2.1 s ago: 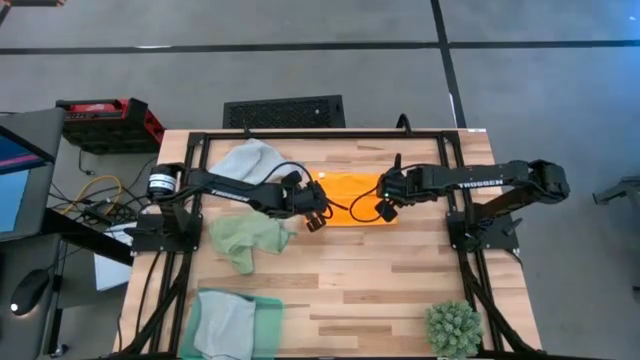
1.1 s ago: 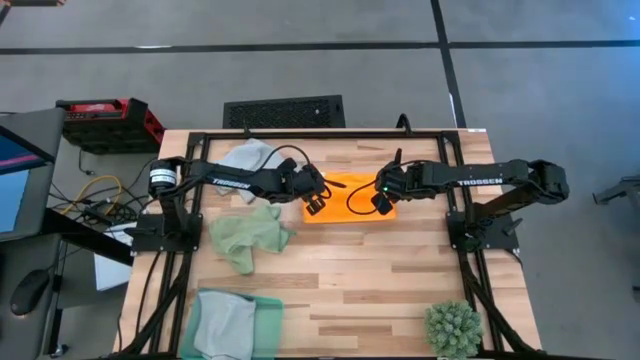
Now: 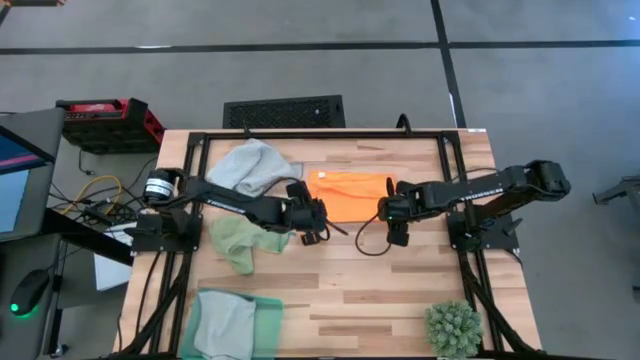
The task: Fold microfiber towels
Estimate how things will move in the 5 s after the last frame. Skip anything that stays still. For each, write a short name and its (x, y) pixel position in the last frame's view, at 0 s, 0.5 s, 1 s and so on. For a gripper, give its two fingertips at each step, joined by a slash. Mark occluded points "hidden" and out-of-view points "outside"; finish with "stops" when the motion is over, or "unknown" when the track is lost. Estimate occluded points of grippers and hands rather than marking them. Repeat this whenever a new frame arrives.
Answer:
orange microfiber towel: (350, 197) (349, 197) (348, 197) (345, 197) (331, 196) (316, 197) (313, 197) (309, 196) stops
robot's left gripper: (315, 203)/(318, 214) (312, 204)/(316, 216) (310, 208)/(313, 220) (305, 212)/(308, 223) (291, 204)/(297, 215) (284, 202)/(291, 213) (281, 203)/(288, 214) (280, 203)/(287, 213) (280, 203)/(287, 213) (280, 203)/(287, 213) (267, 206)/(273, 217)
robot's right gripper: (389, 222)/(392, 210) (389, 224)/(391, 213) (390, 217)/(392, 208) (390, 209)/(391, 208) (364, 197)/(364, 196) (330, 192)/(330, 191) (305, 186)/(305, 186) (291, 192)/(291, 191) (292, 193)/(291, 190) (292, 199)/(290, 187) (316, 207)/(314, 193)

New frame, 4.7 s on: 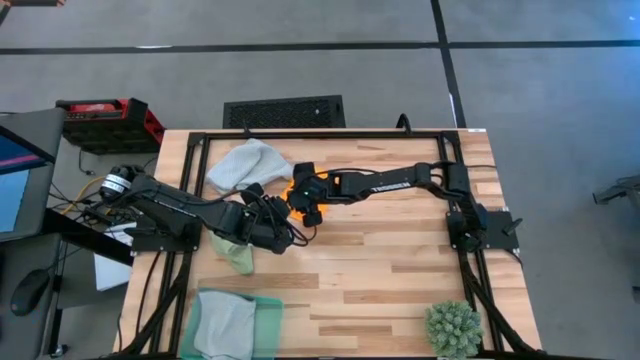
orange microfiber towel: (307, 196) (307, 195) (307, 195) (307, 195) (307, 195) (307, 195) (307, 200) (300, 225) (273, 259) (249, 284) (239, 302)
robot's left gripper: (280, 203)/(287, 213) (263, 212)/(268, 223) (286, 223)/(287, 234) (302, 215)/(301, 226) (305, 210)/(304, 221) (304, 210)/(304, 219) (305, 219)/(305, 220) (291, 237)/(291, 238) (259, 272)/(259, 272) (234, 309)/(234, 309) (231, 334)/(231, 334)
robot's right gripper: (294, 202)/(292, 188) (333, 211)/(331, 197) (356, 219)/(355, 204) (360, 230)/(359, 214) (361, 230)/(359, 215) (361, 230)/(360, 215) (366, 224)/(365, 209) (375, 225)/(374, 208) (377, 228)/(376, 211) (374, 228)/(374, 211) (373, 241)/(371, 224)

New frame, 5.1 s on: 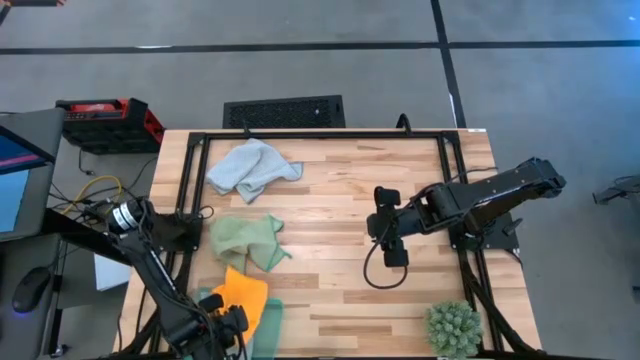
orange microfiber towel: (237, 305) (237, 317) (235, 323) stops
robot's left gripper: (231, 338)/(231, 339) (231, 355)/(231, 355) (231, 355)/(231, 355) (225, 353)/outside (226, 344)/(230, 356) (238, 272)/(244, 282) (261, 209)/(266, 218) (269, 178)/(274, 186) (274, 176)/(279, 183) (273, 173)/(278, 181) (270, 171)/(275, 178)

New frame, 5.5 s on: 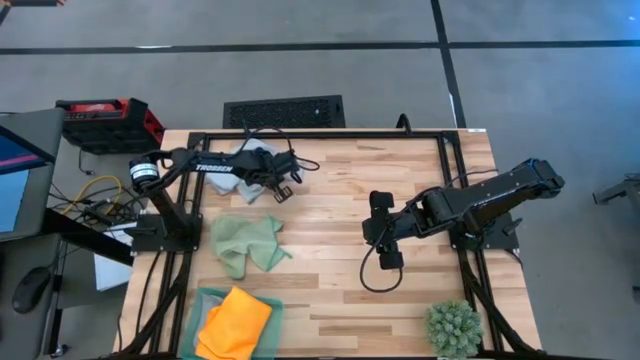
light blue microfiber towel: (251, 170) (284, 186) (313, 211) (313, 212) (313, 212) (313, 212) (313, 212) (313, 212) (314, 211) stops
robot's left gripper: (276, 177)/(277, 177) (301, 201)/(301, 201) (320, 223)/(320, 223) (320, 223)/(321, 224) (319, 220)/(320, 228) (302, 222)/(303, 231) (298, 224)/(300, 233) (297, 224)/(298, 233) (296, 224)/(297, 233) (291, 227)/(292, 235) (289, 225)/(290, 234)
robot's right gripper: (367, 243)/(365, 226) (367, 243)/(365, 226) (367, 243)/(365, 226) (367, 243)/(365, 226) (365, 246)/(362, 230) (351, 252)/(350, 237) (345, 249)/(344, 234) (343, 250)/(343, 236) (346, 247)/(348, 236) (348, 239)/(348, 238) (345, 212)/(345, 211)

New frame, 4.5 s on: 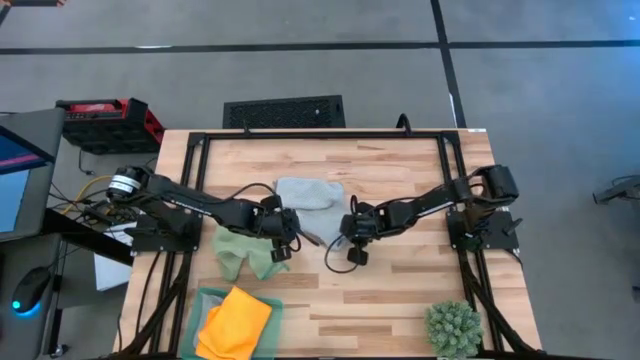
light blue microfiber towel: (314, 210) (312, 206) (311, 203) (310, 201) (309, 199) (308, 197) (311, 192) (316, 185) (321, 163) (332, 153) (332, 195)
robot's left gripper: (291, 227)/(292, 235) (289, 225)/(290, 234) (287, 217)/(290, 225) (295, 222)/(297, 230) (296, 222)/(299, 229) (294, 220)/(297, 225) (298, 214)/(298, 215) (296, 180)/(296, 180) (290, 129)/(290, 129) (299, 140)/(299, 140) (289, 201)/(289, 201)
robot's right gripper: (348, 239)/(348, 238) (345, 212)/(345, 211) (346, 191)/(346, 190) (346, 179)/(346, 178) (345, 178)/(345, 178) (345, 178)/(345, 177) (357, 178)/(357, 177) (368, 172)/(368, 171) (378, 126)/(379, 125) (381, 146)/(381, 145) (385, 202)/(386, 202)

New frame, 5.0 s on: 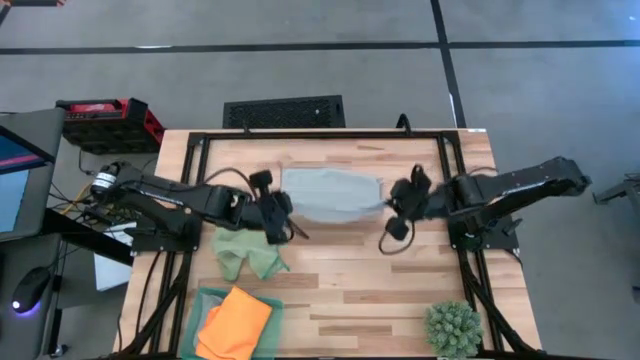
light blue microfiber towel: (332, 195) (331, 206) (331, 212) (330, 206) (330, 200) (330, 198) (330, 197) stops
robot's left gripper: (289, 201)/(289, 201) (284, 243)/(284, 243) (285, 253)/(285, 253) (289, 224)/(289, 224) (287, 194)/(287, 194) (288, 185)/(288, 185) (287, 179)/(287, 179) (286, 174)/(291, 180) (292, 186)/(296, 194) (294, 197)/(298, 206) (291, 197)/(295, 206)
robot's right gripper: (385, 202)/(386, 202) (386, 244)/(386, 244) (384, 252)/(385, 251) (382, 220)/(382, 220) (382, 189)/(382, 189) (381, 183)/(382, 182) (378, 184)/(381, 181) (375, 187)/(382, 179) (372, 219)/(373, 207) (375, 221)/(376, 211) (377, 215)/(377, 213)

